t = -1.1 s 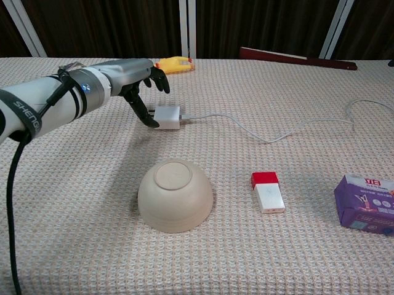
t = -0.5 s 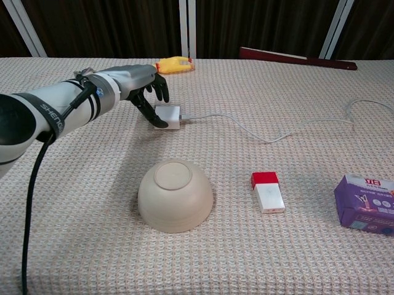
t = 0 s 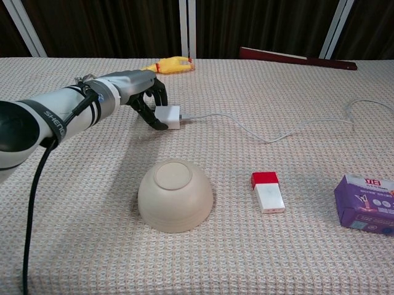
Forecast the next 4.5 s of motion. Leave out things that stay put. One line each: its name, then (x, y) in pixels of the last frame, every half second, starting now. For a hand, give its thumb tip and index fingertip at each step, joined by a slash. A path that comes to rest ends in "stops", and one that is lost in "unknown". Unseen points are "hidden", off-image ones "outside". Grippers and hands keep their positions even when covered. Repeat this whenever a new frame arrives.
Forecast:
white charger block: (167, 117) (175, 115) (186, 96) (191, 73) (197, 68) (201, 65) (191, 66) (162, 79) (139, 105) (137, 103)
white USB cable: (289, 132) (292, 131) (294, 141) (292, 134) (294, 133) (296, 134) (297, 136) (303, 142) (301, 148) (305, 146)
left robot hand: (166, 128)/(165, 108) (175, 124)/(170, 104) (185, 106)/(181, 83) (191, 84)/(187, 60) (196, 79)/(193, 55) (200, 76)/(196, 52) (191, 77)/(187, 54) (161, 88)/(158, 66) (126, 110)/(134, 87) (94, 90)/(108, 61)
right robot hand: outside outside (352, 80)/(329, 31) (247, 64)/(241, 50) (229, 66)/(227, 56) (223, 72)/(223, 61) (227, 71)/(228, 61) (247, 75)/(248, 66) (251, 85)/(251, 72) (254, 74)/(251, 38)

